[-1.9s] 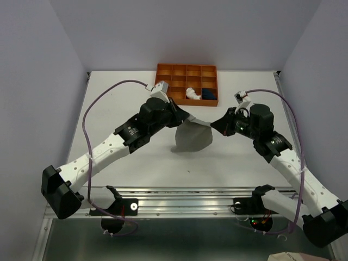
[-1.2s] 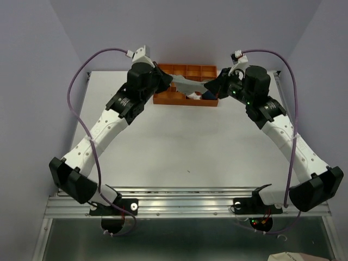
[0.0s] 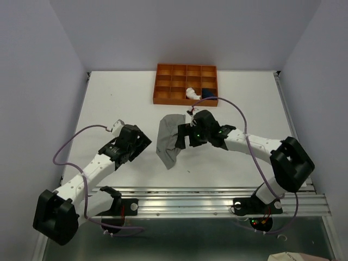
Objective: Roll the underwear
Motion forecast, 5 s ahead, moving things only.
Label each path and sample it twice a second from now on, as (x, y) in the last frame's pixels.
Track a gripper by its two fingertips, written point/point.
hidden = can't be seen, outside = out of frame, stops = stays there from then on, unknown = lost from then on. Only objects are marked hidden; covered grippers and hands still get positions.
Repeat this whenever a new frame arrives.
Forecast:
grey underwear: (171, 139) (171, 139) (171, 139) (172, 139) (176, 139) (176, 139) (176, 139) (176, 139) (175, 141) (173, 127) (175, 139)
robot's left gripper: (139, 151)/(150, 141) (160, 134)/(160, 134) (164, 135)/(164, 135) (163, 137)/(163, 137) (164, 136)/(164, 136) (158, 134)/(164, 132) (158, 118)/(168, 115) (161, 123)/(167, 122) (164, 124)/(164, 124) (160, 111)/(160, 111) (152, 114)/(152, 114)
robot's right gripper: (175, 145)/(189, 142) (169, 137)/(182, 136) (173, 130)/(176, 130) (182, 132)/(182, 132) (198, 137)/(199, 137) (195, 129)/(202, 129) (193, 118)/(201, 118) (191, 118)/(199, 119) (191, 121)/(191, 121) (194, 110)/(194, 110) (200, 118)/(200, 118)

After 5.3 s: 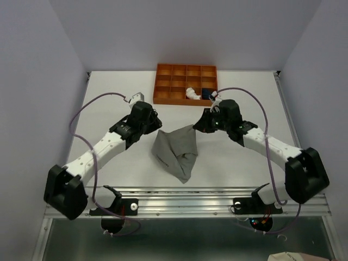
grey underwear: (177, 152) (177, 152) (175, 149) (170, 143) (166, 137) (165, 116) (166, 118) (166, 141) (166, 150) stops
robot's left gripper: (154, 125)/(161, 122) (137, 134)/(152, 126) (144, 151)/(155, 145) (158, 148)/(158, 148) (154, 134)/(154, 134) (135, 97)/(135, 97) (138, 98)/(138, 98) (138, 157)/(154, 151) (136, 142)/(151, 134) (157, 125)/(169, 121) (164, 126)/(169, 125)
robot's right gripper: (194, 126)/(195, 126) (187, 134)/(201, 130) (182, 180)/(195, 173) (186, 175)/(190, 175) (182, 151)/(182, 151) (190, 107)/(190, 107) (192, 108)/(192, 108) (206, 154)/(219, 156) (194, 136)/(208, 133) (187, 137)/(199, 132) (185, 139)/(194, 134)

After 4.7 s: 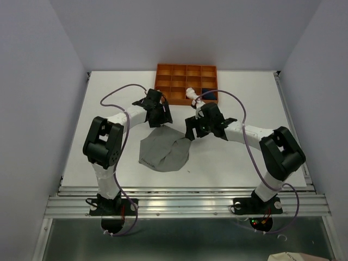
grey underwear: (166, 150) (165, 145) (164, 137) (164, 131) (170, 142) (176, 151) (176, 151) (175, 151) (173, 150) (170, 144) (169, 122)
robot's left gripper: (161, 125)/(172, 122) (166, 126)/(166, 126) (162, 112)/(162, 112) (149, 111)/(149, 111) (160, 123)/(167, 120) (146, 126)/(161, 119) (139, 155)/(151, 147) (144, 154)/(153, 149) (151, 151)/(151, 151) (146, 136)/(146, 136) (142, 90)/(142, 90)
robot's right gripper: (185, 136)/(196, 131) (186, 137)/(189, 135) (182, 126)/(182, 126) (182, 135)/(182, 135) (197, 130)/(198, 130) (193, 129)/(207, 126) (188, 167)/(198, 163) (192, 164)/(198, 163) (193, 162)/(193, 162) (185, 145)/(185, 145) (191, 100)/(191, 100)

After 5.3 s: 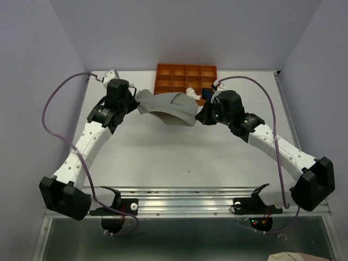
grey underwear: (169, 108) (176, 124) (182, 141) (187, 154) stops
robot's left gripper: (135, 103)/(135, 103) (130, 157)/(145, 148) (141, 144)/(157, 136) (155, 151)/(170, 145) (152, 159)/(167, 153) (156, 159)/(159, 158) (159, 158)/(159, 158) (158, 160)/(158, 160) stops
robot's right gripper: (196, 118)/(196, 118) (200, 155)/(215, 155) (210, 118)/(226, 120) (209, 139)/(226, 142) (212, 153)/(224, 155) (196, 160)/(211, 156) (165, 173)/(180, 162) (160, 172)/(169, 166) (160, 170)/(169, 165) (149, 182)/(157, 174) (152, 180)/(160, 172)

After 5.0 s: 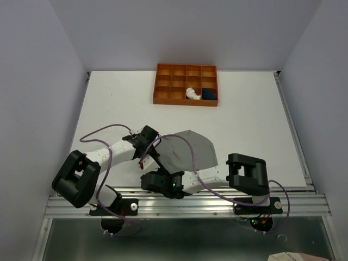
grey underwear: (186, 154) (187, 154) (189, 154) (194, 152) (197, 152) (199, 153) (201, 152) (203, 153) (205, 155) (208, 157) (211, 159)
robot's left gripper: (157, 162)/(157, 162) (158, 162)/(158, 162) (163, 154)/(163, 154) (177, 144)/(177, 144) (194, 140)/(194, 140) (202, 139)/(202, 139) (201, 140)/(201, 140) (206, 140)/(206, 140) (212, 147)/(212, 147) (216, 148)/(216, 148) (211, 135)/(222, 139)
robot's right gripper: (152, 180)/(160, 172) (157, 177)/(157, 177) (161, 169)/(161, 169) (173, 160)/(173, 160) (190, 155)/(190, 155) (200, 154)/(200, 154) (198, 154)/(198, 154) (203, 158)/(203, 158) (213, 163)/(213, 163) (220, 168)/(220, 168) (222, 170)/(226, 172)

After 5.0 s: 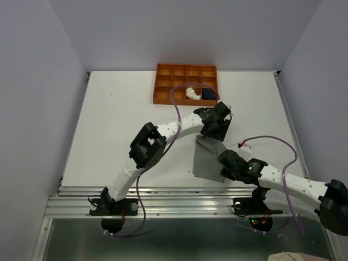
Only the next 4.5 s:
robot's left gripper: (211, 136)/(222, 140) (186, 118)/(197, 119) (195, 126)/(205, 129) (195, 132)/(204, 137) (195, 129)/(203, 133) (195, 129)/(202, 132) (194, 129)/(201, 132) (194, 128)/(201, 132) (195, 126)/(203, 130) (195, 116)/(206, 120)
robot's right gripper: (222, 170)/(225, 172) (217, 152)/(228, 155) (216, 147)/(226, 149) (215, 147)/(222, 149) (215, 149)/(222, 150) (218, 149)/(221, 150) (218, 148)/(218, 148) (225, 153)/(225, 153) (227, 154)/(227, 154) (222, 146)/(233, 149)

